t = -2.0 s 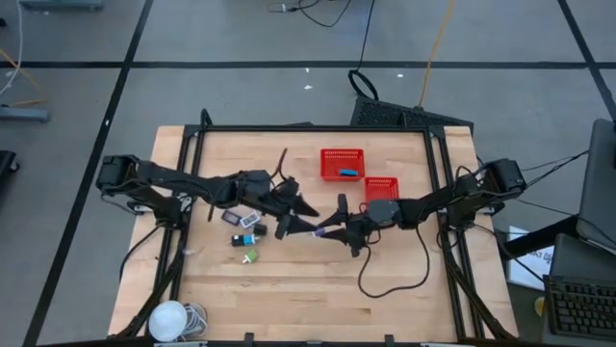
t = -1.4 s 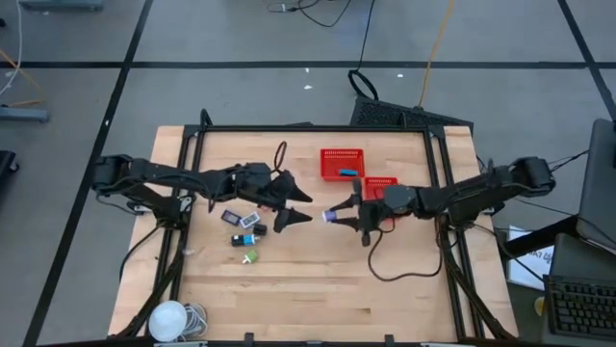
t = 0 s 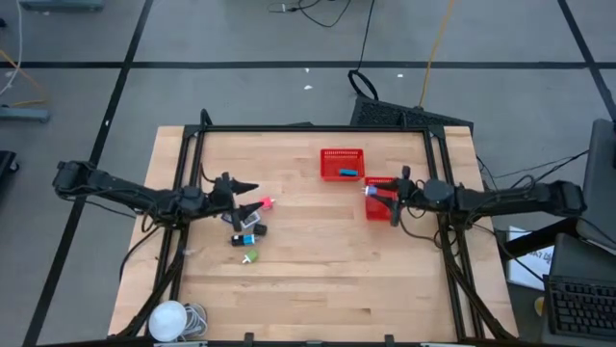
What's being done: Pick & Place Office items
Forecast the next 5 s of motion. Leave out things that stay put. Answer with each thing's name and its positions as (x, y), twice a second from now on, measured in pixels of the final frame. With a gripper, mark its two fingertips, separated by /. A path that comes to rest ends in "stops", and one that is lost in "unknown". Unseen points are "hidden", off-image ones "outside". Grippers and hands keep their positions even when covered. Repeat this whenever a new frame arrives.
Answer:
purple plug adapter: (370, 191) (372, 187) (375, 188) (377, 191) (380, 195) (383, 200) stops
robot's left gripper: (259, 187)/(264, 203) (259, 187)/(264, 204) (260, 190)/(264, 206) (260, 189)/(265, 207) (260, 190)/(264, 206) (260, 189)/(264, 206) (260, 189)/(264, 206) (260, 191)/(264, 203) (261, 193)/(265, 205) (269, 200)/(275, 213) (265, 198)/(272, 213)
robot's right gripper: (372, 193)/(373, 186) (375, 191)/(378, 184) (377, 193)/(380, 187) (379, 192)/(382, 185) (379, 192)/(382, 185) (377, 193)/(382, 184) (372, 192)/(377, 179) (380, 212)/(376, 197) (389, 213)/(384, 199) stops

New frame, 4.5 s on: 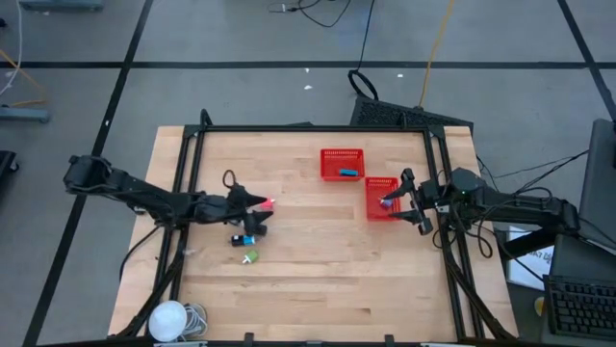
pink plug adapter: (267, 203) (267, 203) (267, 203) (267, 203) (268, 203) (270, 203) (279, 200) (297, 197) (301, 210) (314, 220) (322, 223)
robot's left gripper: (269, 200)/(275, 213) (265, 198)/(272, 213) (259, 199)/(268, 213) (262, 197)/(269, 212) (264, 199)/(269, 211) (264, 201)/(269, 210) (281, 201)/(285, 207) (299, 199)/(301, 203) (302, 212)/(303, 217) (315, 221)/(316, 227) (322, 221)/(324, 227)
robot's right gripper: (389, 214)/(385, 199) (388, 215)/(383, 201) (388, 215)/(383, 201) (388, 216)/(383, 201) (387, 216)/(383, 201) (386, 216)/(382, 201) (381, 211)/(379, 196) (368, 205)/(367, 190) (353, 208)/(353, 192) (332, 219)/(331, 198) (326, 237)/(322, 218)

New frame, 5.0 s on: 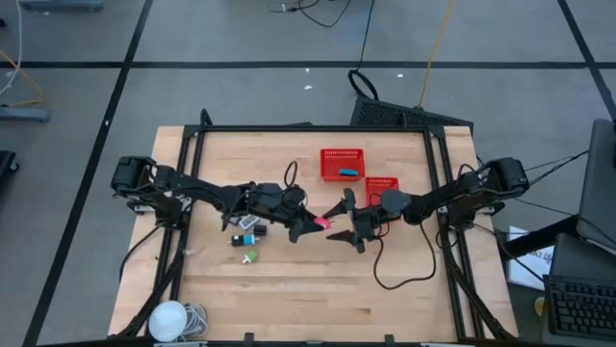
pink plug adapter: (322, 223) (321, 229) (319, 235) (317, 241) (316, 254) (316, 254) (313, 252) hidden hidden hidden hidden
robot's left gripper: (322, 221)/(324, 227) (323, 220)/(324, 227) (323, 218)/(325, 226) (323, 225)/(323, 225) (322, 227)/(322, 229) (314, 242)/(317, 255) (312, 242)/(315, 255) (301, 239)/(304, 249) (292, 237)/(296, 251) (284, 238)/(289, 254) (289, 239)/(290, 248)
robot's right gripper: (326, 237)/(322, 218) (326, 235)/(323, 220) (324, 229)/(324, 228) (324, 228)/(324, 228) (325, 224)/(325, 223) (336, 202)/(337, 189) (337, 195)/(339, 179) stops

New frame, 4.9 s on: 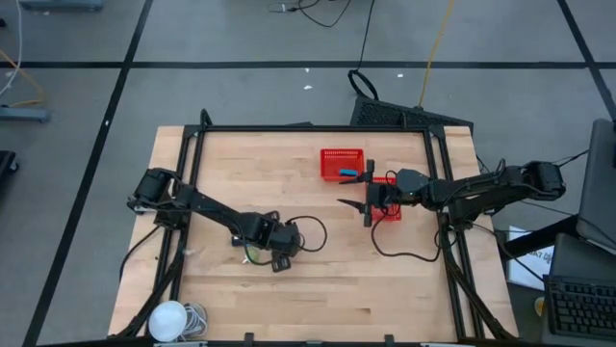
pink plug adapter: hidden hidden hidden (319, 232) (319, 238) (325, 231) (342, 205) (360, 185) hidden hidden hidden
robot's left gripper: (286, 238)/(288, 248) (305, 229)/(307, 238) (318, 229)/(319, 237) (320, 228)/(322, 236) (322, 230)/(323, 237) (325, 212)/(325, 232) (293, 186)/(294, 213) (276, 182)/(281, 205) stops
robot's right gripper: (338, 198)/(339, 183) (341, 227)/(336, 214) (323, 238)/(320, 220) (320, 239)/(316, 226) (321, 242)/(318, 232) (322, 241)/(318, 232) (336, 216)/(334, 205) (369, 187)/(371, 178) (374, 191)/(376, 183) (371, 196)/(373, 188) (370, 196)/(372, 187)

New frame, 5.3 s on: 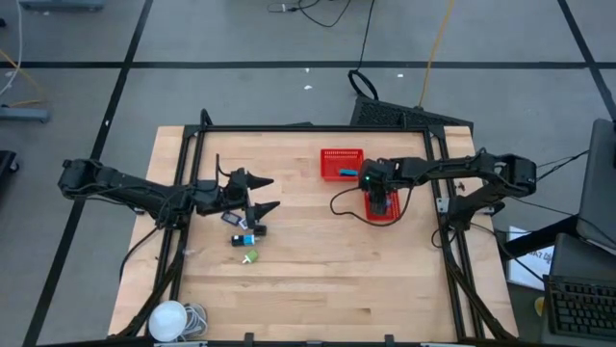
green plug adapter: (250, 256) (250, 256) (250, 256) (250, 256) (250, 256) (250, 256) (250, 256) (250, 256) (253, 258) (267, 258) (272, 257)
blue plug adapter: (250, 239) (250, 239) (250, 239) (250, 239) (250, 239) hidden (250, 239) (251, 241) hidden (268, 240) (273, 237)
robot's left gripper: (275, 181)/(281, 202) (275, 181)/(281, 202) (275, 181)/(281, 202) (274, 181)/(280, 199) (278, 197)/(283, 217) (257, 225)/(268, 245) (211, 223)/(228, 239) (205, 221)/(224, 234) (214, 245)/(234, 257) (250, 239)/(260, 258) (255, 223)/(257, 247)
robot's right gripper: (369, 196)/(371, 187) (369, 196)/(372, 182) (374, 185)/(379, 170) (368, 194)/(366, 177) stops

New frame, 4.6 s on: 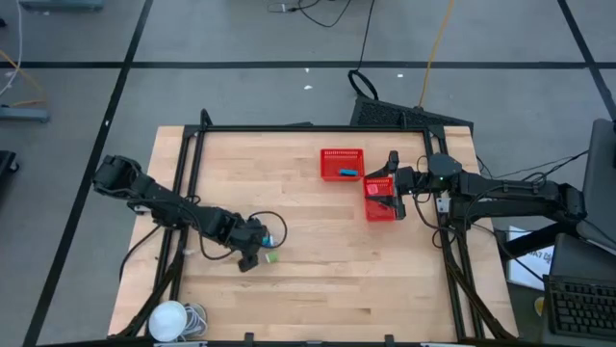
blue plug adapter: (268, 240) (274, 237) (276, 236) stops
robot's left gripper: (248, 237)/(256, 259) (258, 216)/(264, 240) (267, 221)/(267, 246) (250, 226)/(245, 250) (251, 229)/(251, 252) (255, 227)/(252, 251) (258, 230)/(258, 254) (261, 234)/(267, 256) (244, 235)/(241, 258) (241, 236)/(236, 256) (248, 244)/(247, 255)

